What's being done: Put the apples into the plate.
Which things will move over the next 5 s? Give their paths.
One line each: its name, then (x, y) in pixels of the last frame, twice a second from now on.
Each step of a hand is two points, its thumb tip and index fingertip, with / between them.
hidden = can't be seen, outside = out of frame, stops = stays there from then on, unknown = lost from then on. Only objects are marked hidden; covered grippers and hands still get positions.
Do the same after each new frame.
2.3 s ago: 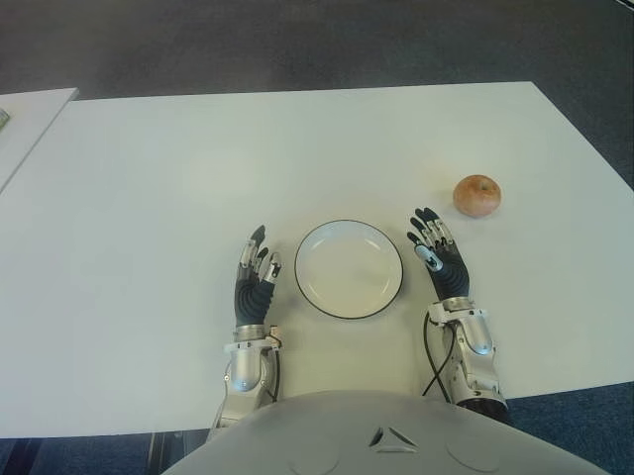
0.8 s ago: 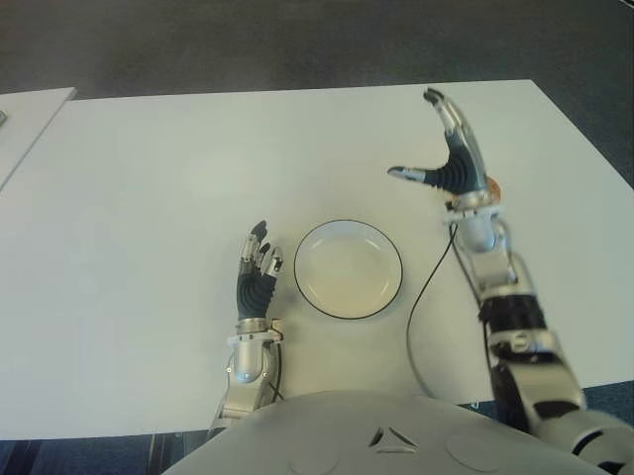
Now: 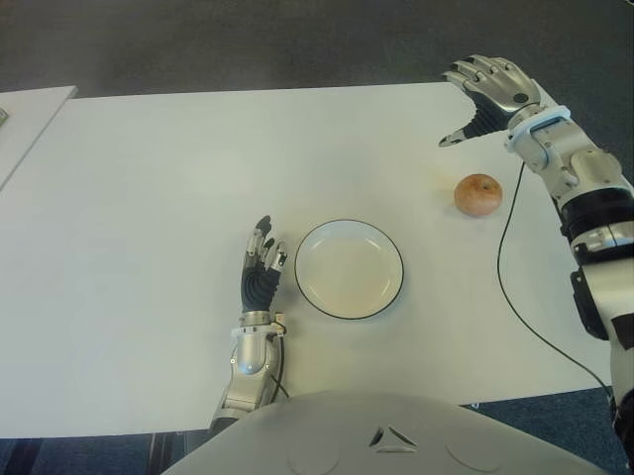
left robot hand: (282, 243)/(268, 217) (281, 239)/(267, 211) (280, 236)/(266, 207) (280, 236)/(265, 207) (280, 236)/(265, 207) (279, 236)/(265, 206) (279, 236)/(266, 206) (277, 240)/(264, 211) (273, 254)/(260, 227) (268, 258)/(256, 232) (266, 260)/(253, 233)
right robot hand: (440, 144)/(443, 75) (463, 158)/(474, 104) (464, 166)/(480, 119) (456, 174)/(474, 128) (451, 190)/(467, 145) (446, 200)/(462, 156) (440, 201)/(457, 159) (432, 203)/(455, 160) (433, 201)/(461, 160) (433, 202)/(463, 159) (432, 204)/(462, 165)

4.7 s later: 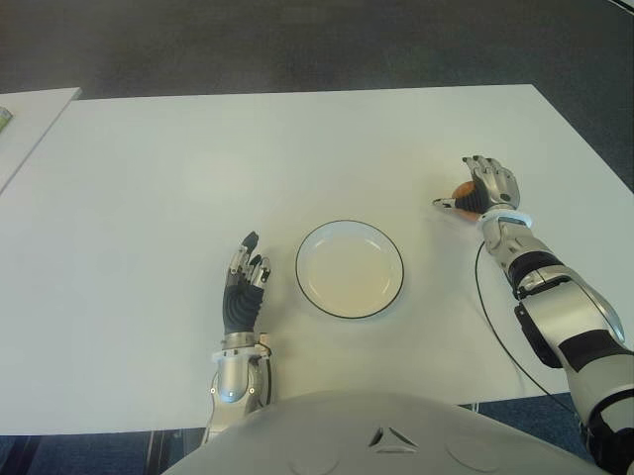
red apple: (475, 201) (473, 200) (471, 200) (472, 200) (474, 200) (475, 200) (474, 197) (474, 174) (444, 157) (409, 166) (379, 195)
right robot hand: (433, 203)/(464, 159) (432, 204)/(461, 168) (430, 205)/(458, 177) (430, 205)/(458, 180) (432, 201)/(462, 179) (433, 199)/(463, 178) (432, 197)/(459, 176) (430, 178)/(457, 154) (403, 167)/(426, 137) (371, 185)/(385, 147) (349, 224)/(351, 181)

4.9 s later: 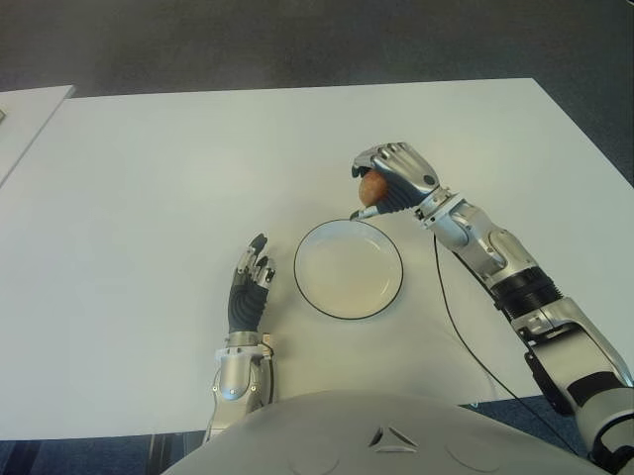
red apple: (382, 189) (368, 220) (361, 250) (358, 277) (358, 288) (356, 289) (355, 287) (364, 289) (345, 262) (324, 237) (336, 235)
left robot hand: (271, 260)/(262, 235) (271, 261)/(262, 235) (273, 260)/(262, 233) (274, 259)/(263, 232) (274, 259)/(263, 232) (275, 257)/(264, 230) (278, 260)/(266, 230) (278, 255)/(264, 226) stops
right robot hand: (351, 217)/(355, 174) (342, 255)/(336, 206) (345, 293)/(327, 242) (349, 324)/(322, 273) (350, 335)/(321, 285) (348, 336)/(320, 287) (347, 334)/(315, 284) (352, 338)/(299, 274) (351, 339)/(296, 271) stops

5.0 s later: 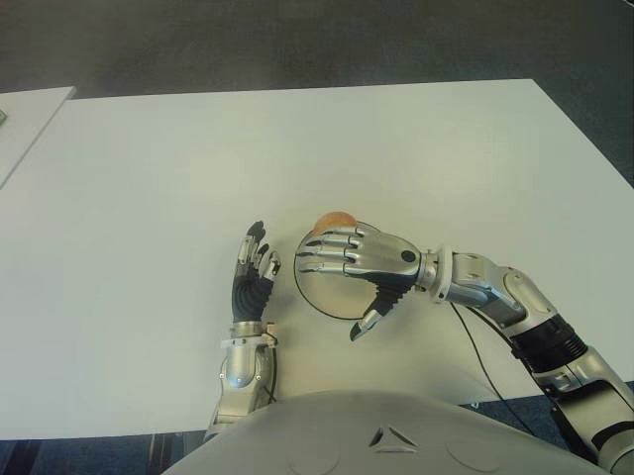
red apple: (336, 235) (351, 241) (366, 248) (380, 255) (375, 251) stops
left robot hand: (275, 252)/(262, 222) (272, 255)/(258, 225) (269, 257)/(254, 228) (266, 259)/(251, 232) (269, 262)/(254, 234) (270, 269)/(246, 240) (260, 276)/(238, 247) (264, 273)/(246, 245) (267, 269)/(249, 242) (269, 259)/(248, 234) (272, 251)/(253, 221)
right robot hand: (352, 339)/(298, 269) (364, 285)/(329, 229) (377, 231)/(360, 189) (389, 176)/(391, 148) (416, 201)/(419, 176) (409, 216)/(413, 187) (409, 221)/(415, 188) (416, 231)/(425, 196) (424, 237)/(436, 203) (431, 239)/(446, 206) (434, 240)/(451, 208)

